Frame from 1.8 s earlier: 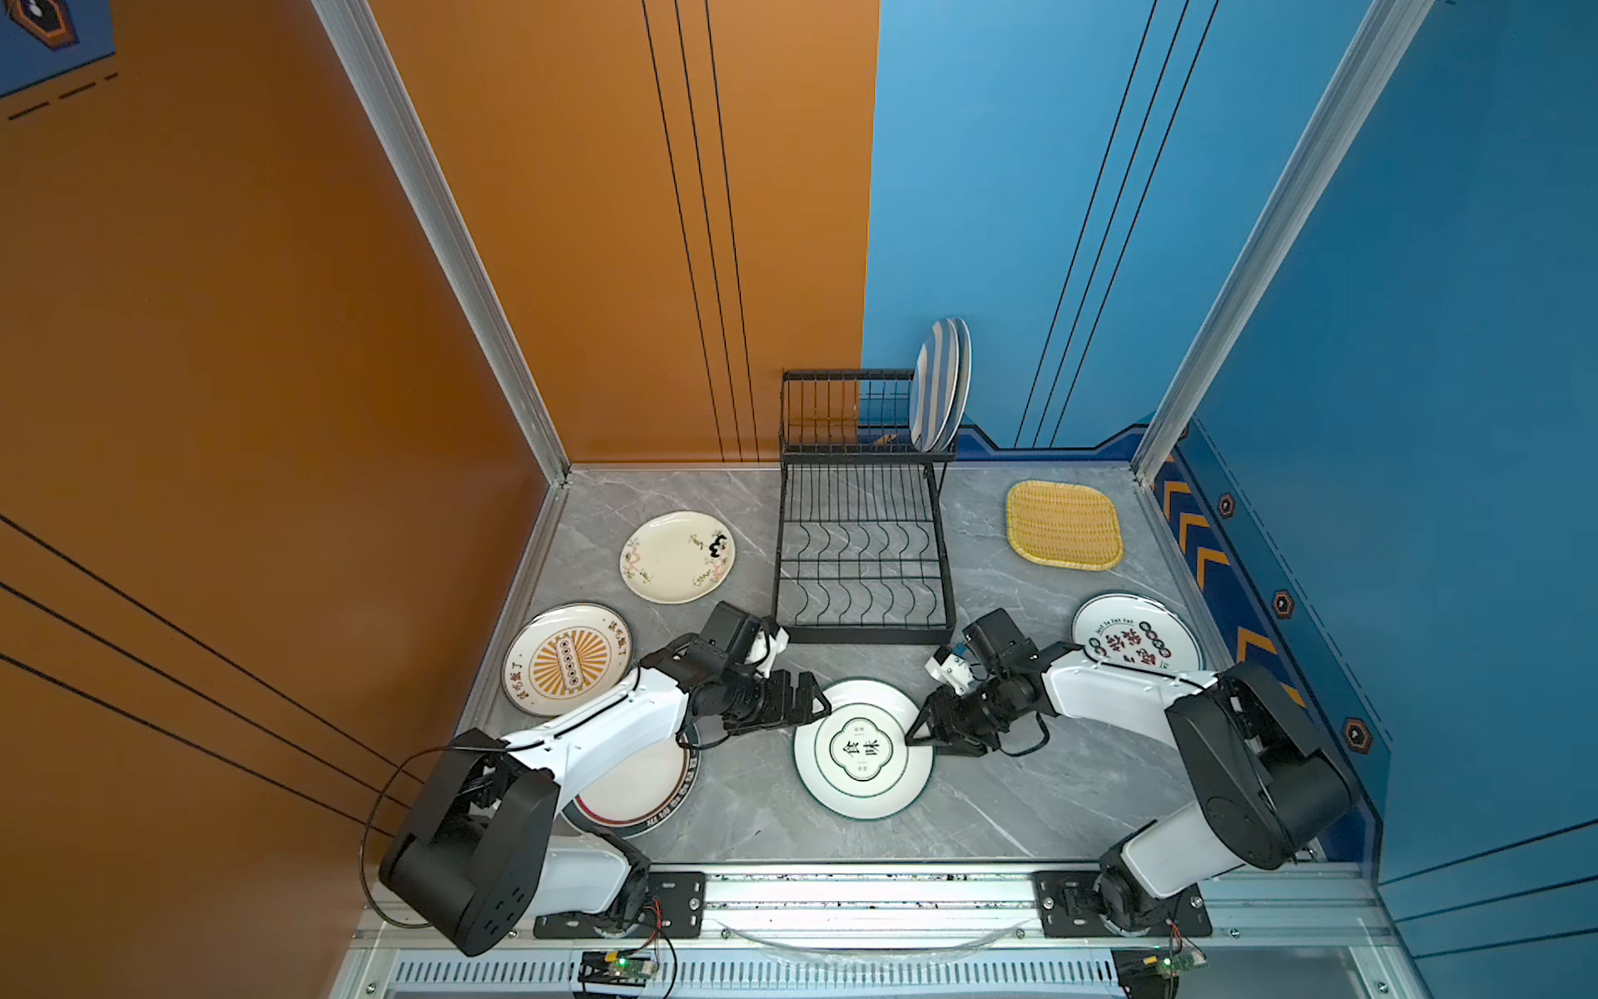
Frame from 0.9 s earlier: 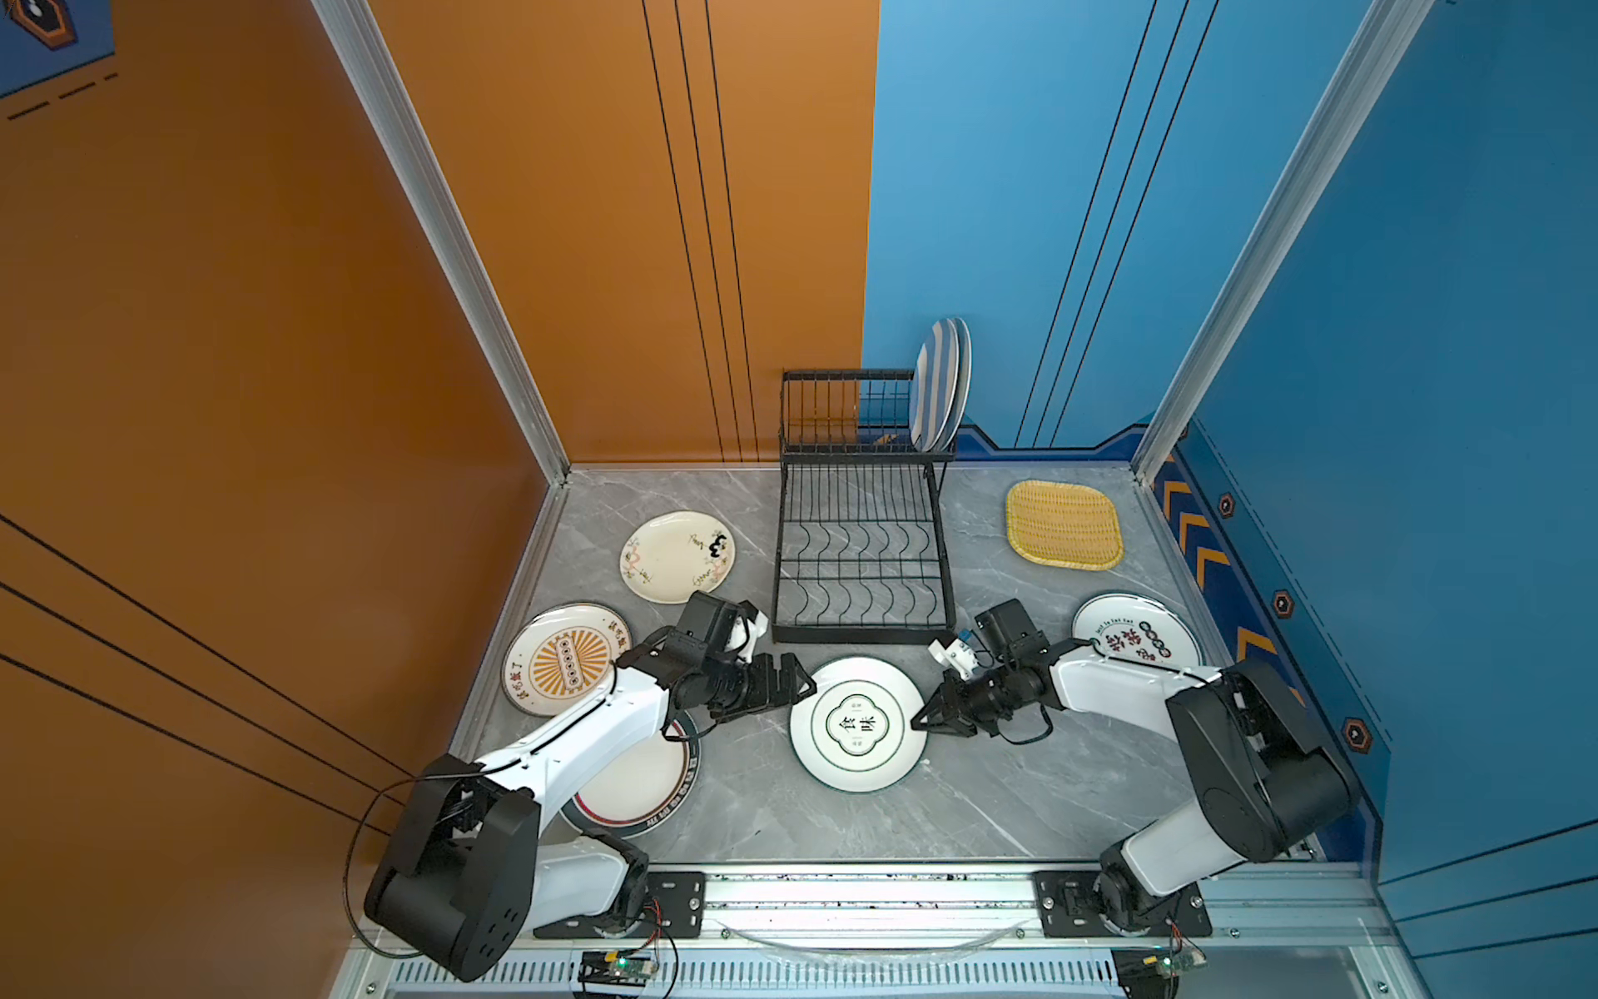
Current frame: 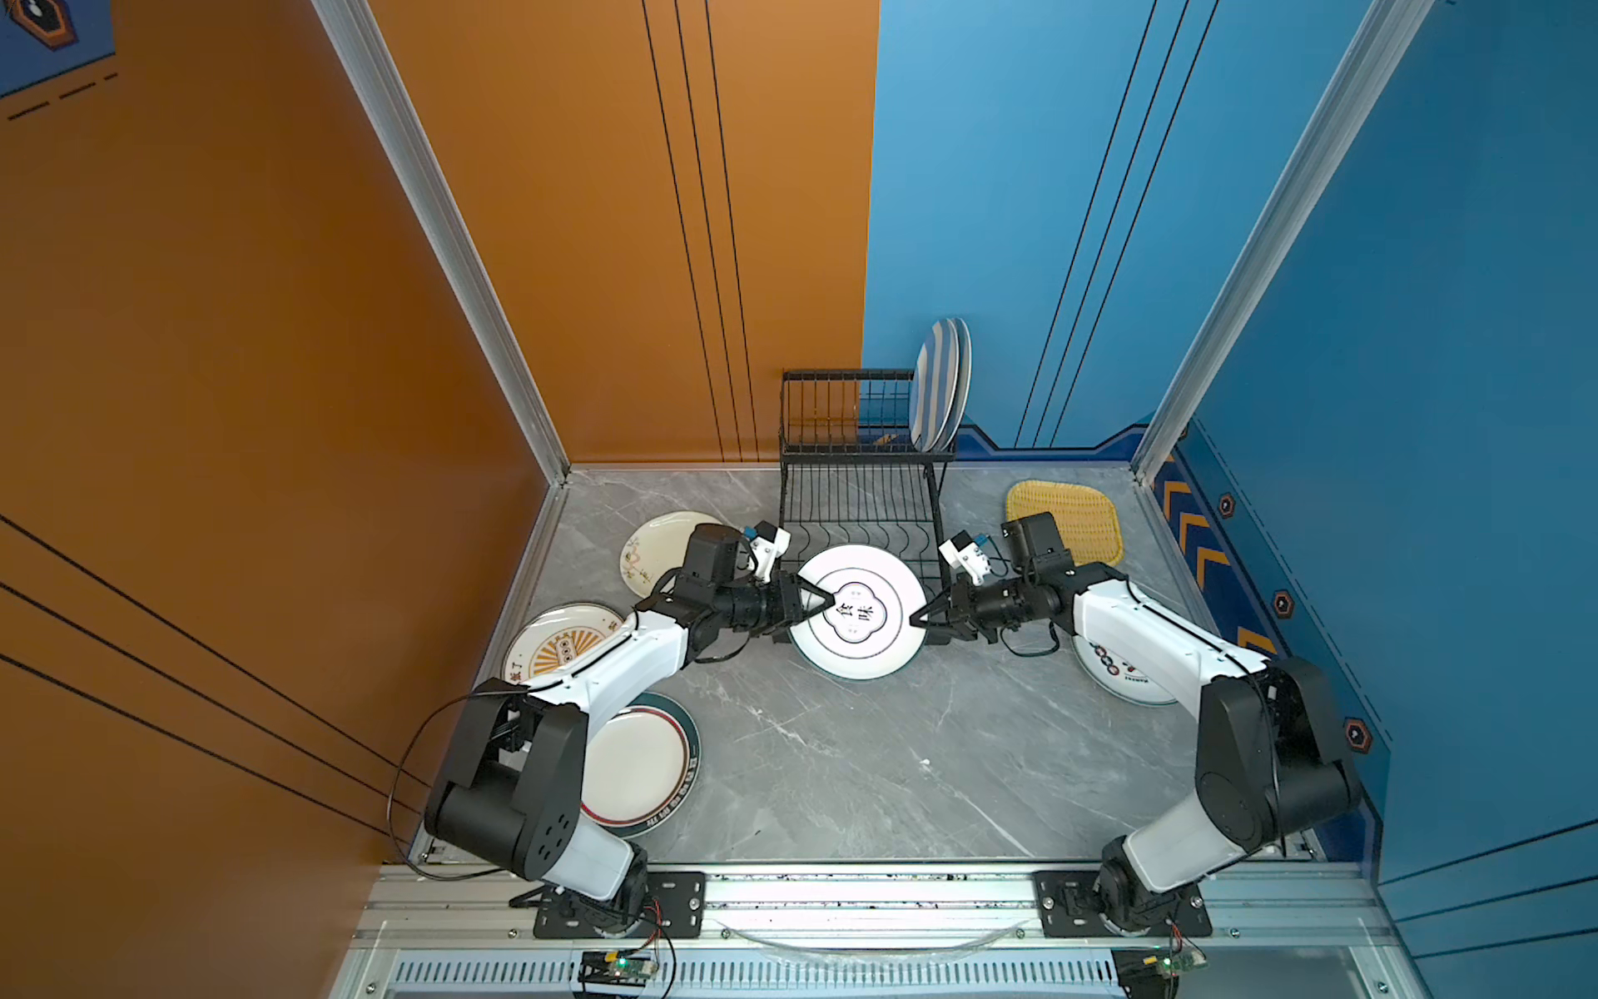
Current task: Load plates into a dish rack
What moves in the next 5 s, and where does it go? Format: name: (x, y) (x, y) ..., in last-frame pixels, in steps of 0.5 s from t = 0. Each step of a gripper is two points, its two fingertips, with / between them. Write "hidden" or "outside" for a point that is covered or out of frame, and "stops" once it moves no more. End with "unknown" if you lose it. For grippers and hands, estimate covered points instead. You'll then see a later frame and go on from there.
white plate with black emblem: (856, 609) (861, 584) (866, 564) (869, 554) (895, 507) (905, 400) (916, 372) stops
robot's left gripper: (821, 608)/(834, 601) (831, 583)/(834, 581) (835, 565)/(838, 562) (820, 562)/(833, 547) (799, 562)/(819, 547) (775, 570)/(804, 555) (768, 570)/(802, 554) (764, 571)/(800, 555) (758, 569)/(795, 552) (755, 567)/(794, 550) (743, 574)/(786, 557)
robot's right gripper: (912, 623)/(913, 624) (900, 587)/(909, 596) (886, 554)/(888, 559) (892, 549)/(894, 552) (924, 496)/(928, 497) (937, 389)/(943, 389) (944, 361)/(950, 361) (931, 359)/(937, 359) (927, 375)/(932, 376) (923, 377)/(938, 378) (912, 374)/(949, 375)

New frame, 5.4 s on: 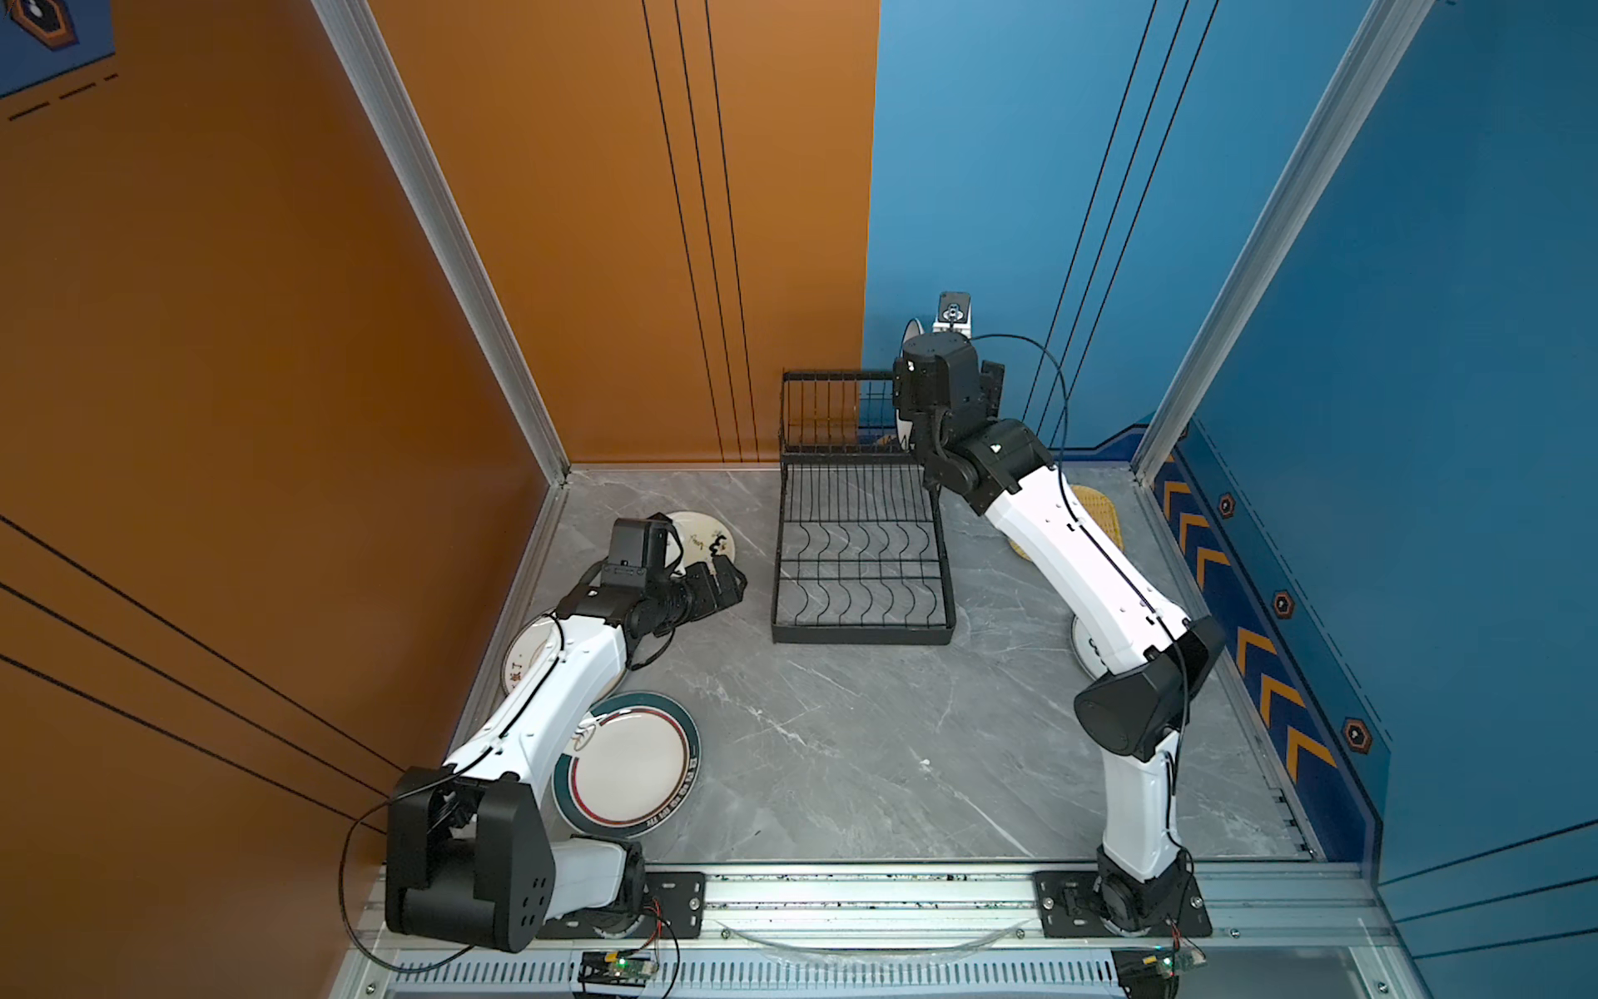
green-rimmed plate: (627, 762) (627, 762) (627, 762) (627, 762) (631, 762) (661, 768) (687, 772) (692, 772) (706, 771) (750, 769) (774, 769)
robot's left gripper: (692, 603)/(745, 580) (604, 669)/(662, 630) (542, 727)/(590, 671) (542, 752)/(584, 695) (552, 762)/(592, 706) (595, 751)/(637, 701) (619, 747)/(665, 696) (601, 768)/(649, 714) (628, 767)/(674, 712) (686, 746)/(733, 697) (689, 734)/(745, 698)
robot's right gripper: (919, 360)/(980, 364) (899, 457)/(969, 458) (905, 487)/(972, 489) (908, 488)/(973, 491) (909, 489)/(975, 492) (920, 496)/(985, 499) (926, 506)/(991, 512) (946, 509)/(1012, 517) stops

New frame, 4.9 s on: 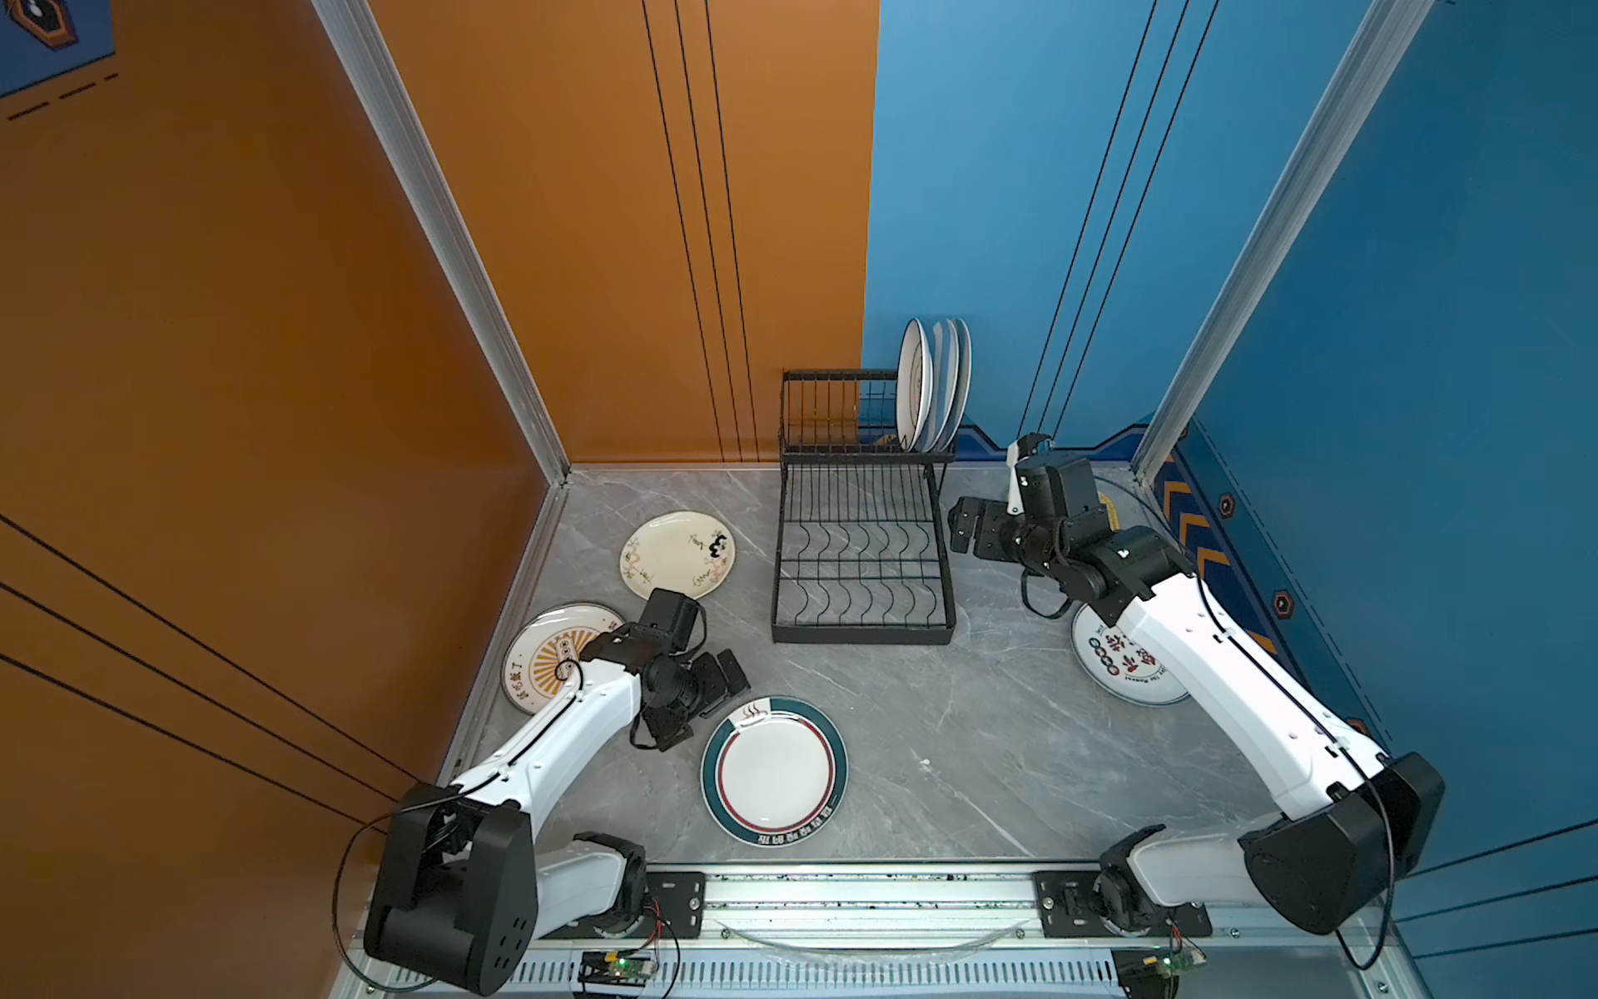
green-rimmed plate: (774, 769) (774, 769) (817, 767) (829, 767) (832, 765) (844, 758) (860, 723) (873, 656) (871, 609) (864, 587) (873, 526)
robot's left gripper: (694, 730)/(748, 690) (694, 773)/(754, 747) (762, 738)/(814, 724) (769, 748)/(808, 740) (766, 768)/(790, 759) (788, 758)/(791, 757) (797, 727)/(800, 726) (808, 651)/(811, 649) (814, 612)/(816, 610) (805, 595)/(819, 585) (775, 578)/(813, 560)
robot's right gripper: (951, 516)/(1017, 524) (949, 517)/(1014, 525) (957, 519)/(1021, 528) (967, 535)/(1030, 545) (966, 571)/(1023, 585) (964, 574)/(1019, 589) (948, 581)/(999, 597) (916, 596)/(950, 613) (895, 604)/(908, 614) (892, 585)/(895, 587) (902, 530)/(907, 531)

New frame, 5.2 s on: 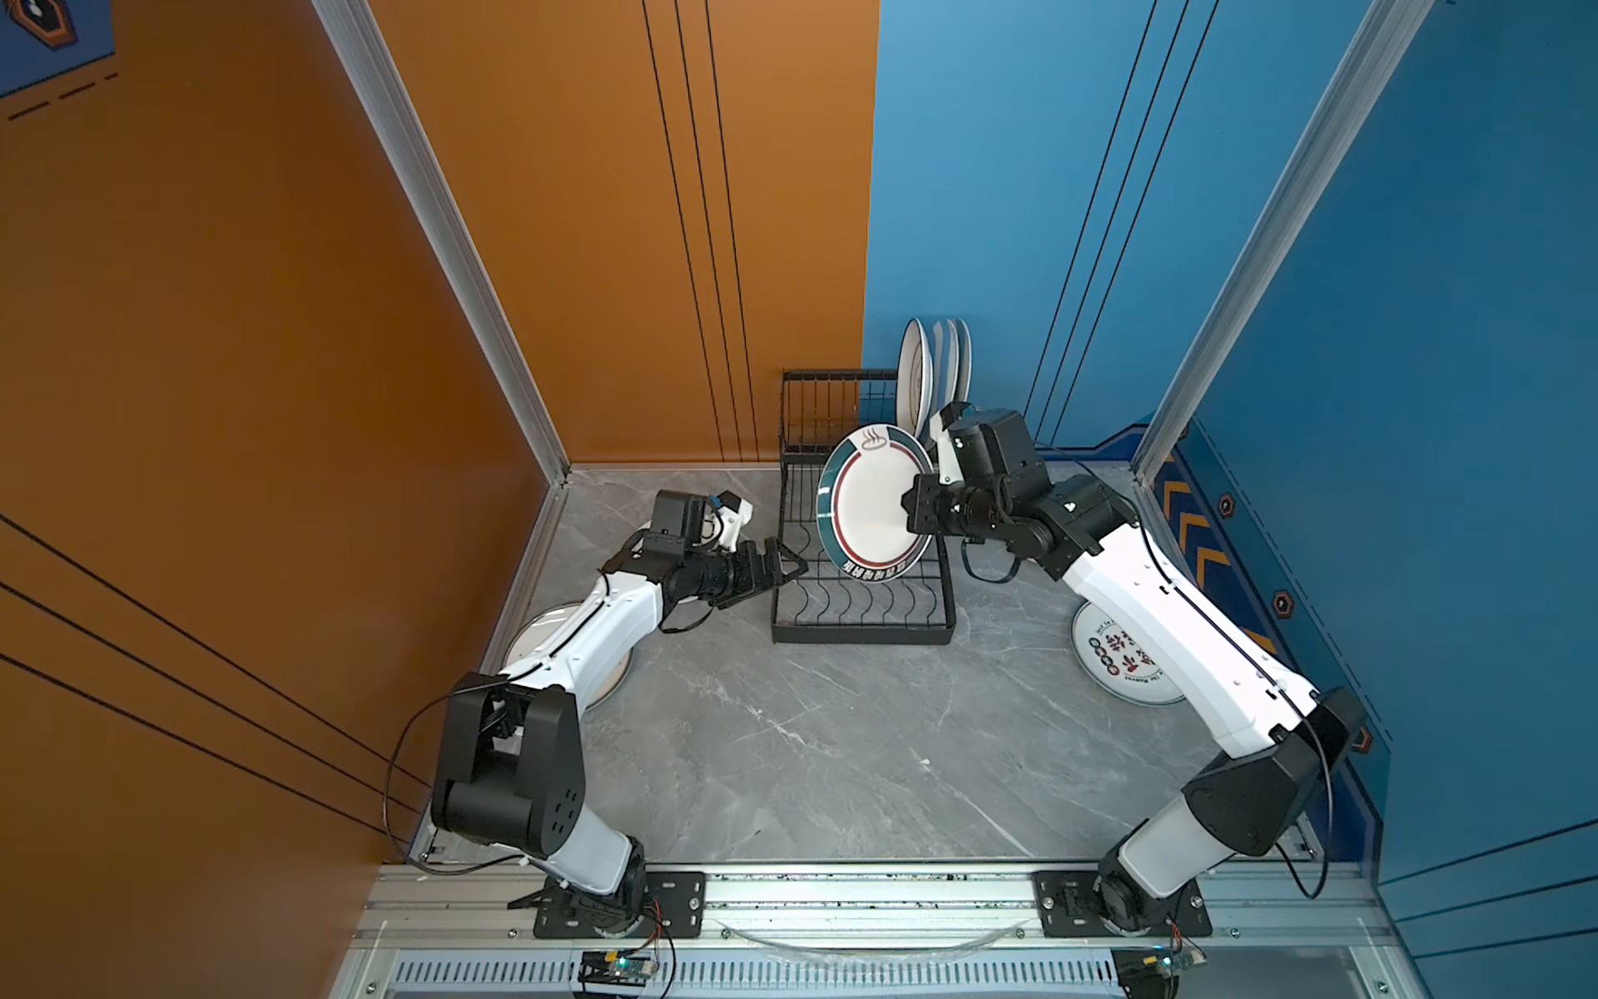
green-rimmed plate: (876, 502) (871, 415) (869, 380) (877, 371) (889, 371) (897, 376) (900, 381) stops
robot's left gripper: (765, 584)/(806, 567) (757, 592)/(801, 579) (751, 600)/(795, 587) (747, 599)/(791, 586) (744, 598)/(789, 585) (744, 598)/(788, 585) (744, 598)/(788, 585) (748, 610)/(793, 597) (760, 606)/(796, 598) (779, 614)/(808, 607) (808, 619)/(838, 613)
robot's right gripper: (906, 502)/(911, 502) (899, 419)/(906, 419) (890, 380)/(897, 380) (894, 376)/(900, 376) (916, 366)/(922, 367) (911, 378)/(917, 379) (904, 393)/(915, 393) (882, 392)/(917, 392) (904, 380)/(952, 382) (942, 430)/(993, 435) (1001, 477)/(1054, 488)

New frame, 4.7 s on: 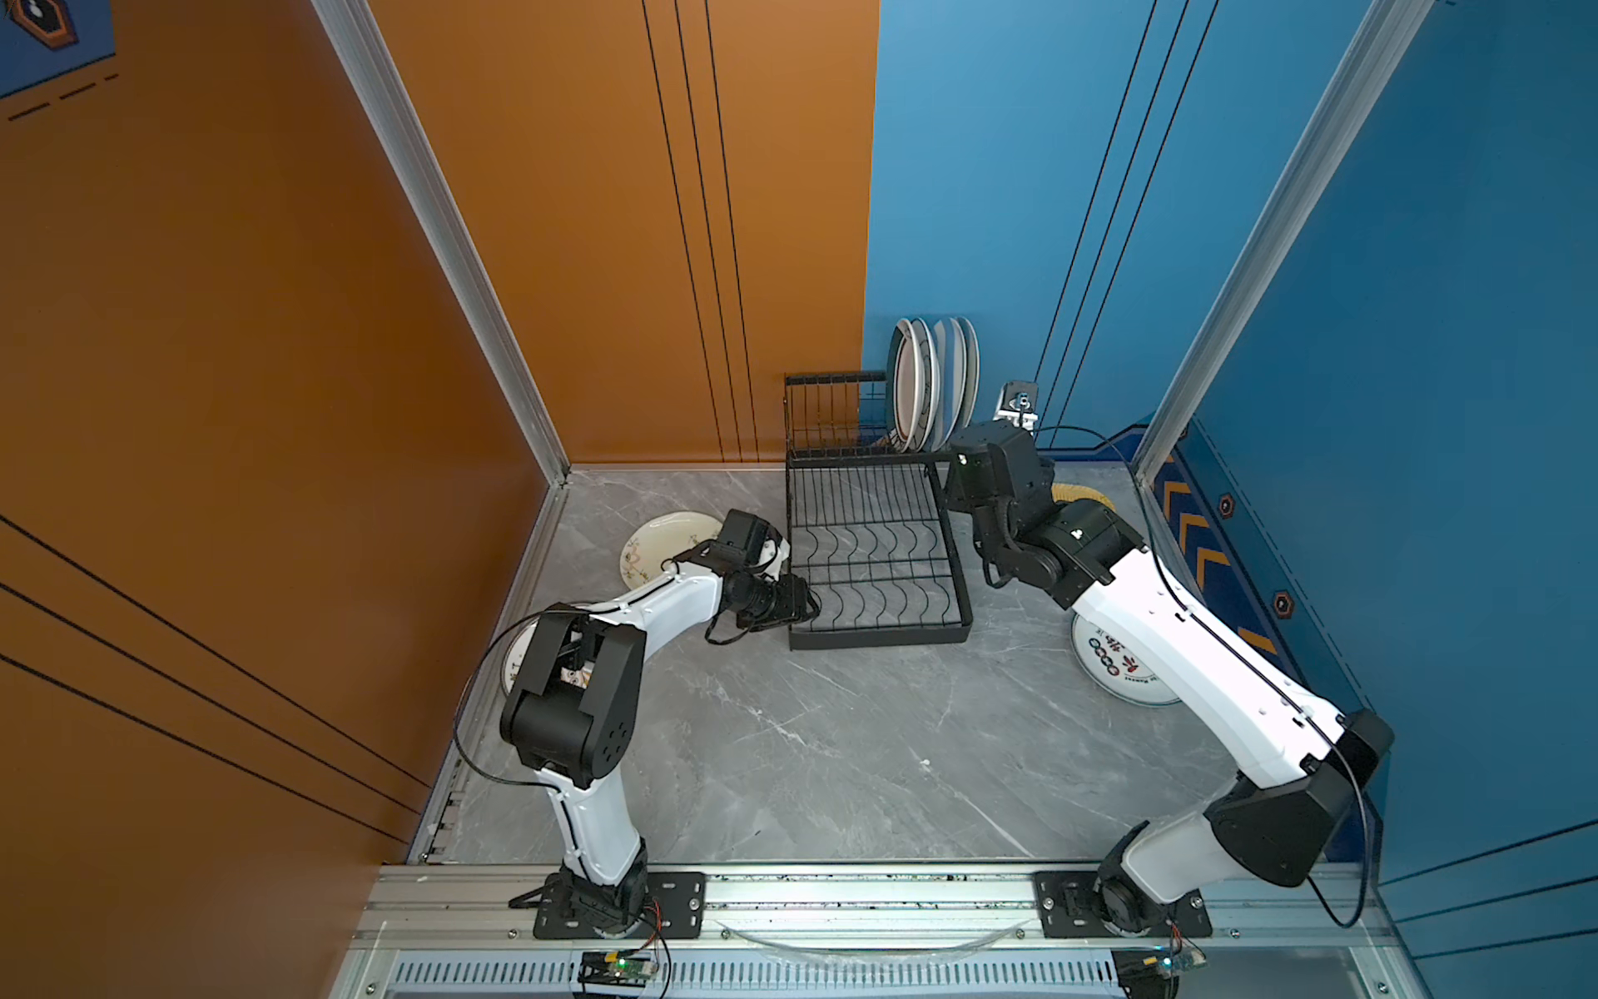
white plate with red characters: (1136, 647) (1136, 647) (1136, 647) (1136, 647) (1136, 647) (1136, 647) (1116, 660) (1082, 686) (1026, 738) (994, 762) (972, 757)
robot's left gripper: (789, 618)/(819, 612) (806, 621)/(840, 614) (789, 616)/(837, 605) (795, 618)/(842, 605) (797, 615)/(843, 600) (800, 615)/(847, 601) (803, 610)/(849, 597) (800, 623)/(844, 609) (793, 636)/(835, 622) (794, 643)/(836, 631) (799, 651)/(841, 641)
robot's right gripper: (966, 451)/(1018, 458) (1039, 496)/(1094, 512) (1114, 556)/(1175, 582) (1144, 570)/(1201, 602) (1143, 572)/(1197, 604) (1131, 577)/(1184, 610) (1118, 588)/(1170, 620) (1071, 613)/(1125, 643) (1008, 673)/(1066, 701) (1019, 694)/(1075, 733) (990, 732)/(1045, 770)

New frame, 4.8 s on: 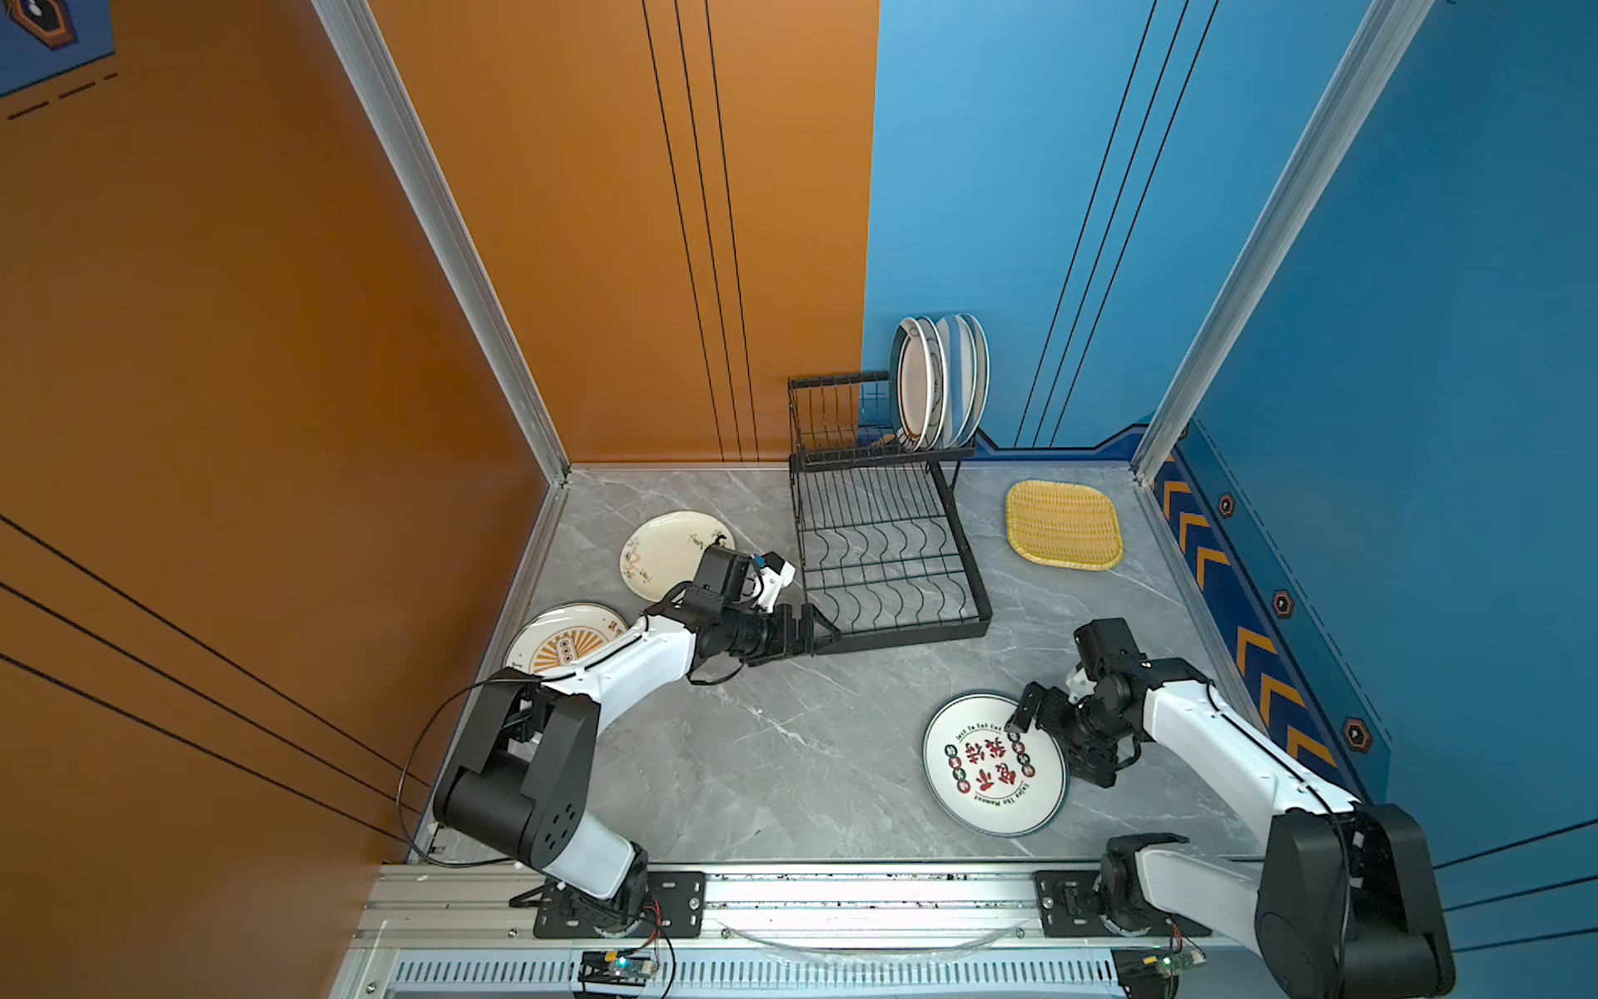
white plate with red characters: (994, 762) (939, 749) (926, 744) (901, 739) (891, 724) (891, 694) (888, 630) (888, 586) (891, 576) (899, 554) (914, 527)
robot's left gripper: (798, 648)/(840, 637) (802, 654)/(844, 645) (806, 666)/(848, 658) (806, 673)/(849, 664) (800, 672)/(843, 661) (803, 646)/(842, 633) (834, 599)/(851, 591) (842, 573)/(844, 571) (849, 563)/(851, 562) (830, 564)/(851, 549) (791, 566)/(828, 548)
robot's right gripper: (1007, 729)/(1064, 769) (952, 722)/(1002, 753) (959, 726)/(986, 745) (953, 742)/(960, 746) (945, 739)/(947, 741) (950, 700)/(952, 701) (950, 627)/(951, 628) (936, 593)/(939, 597) (914, 566)/(919, 573) (925, 553)/(927, 556) (948, 484)/(954, 485)

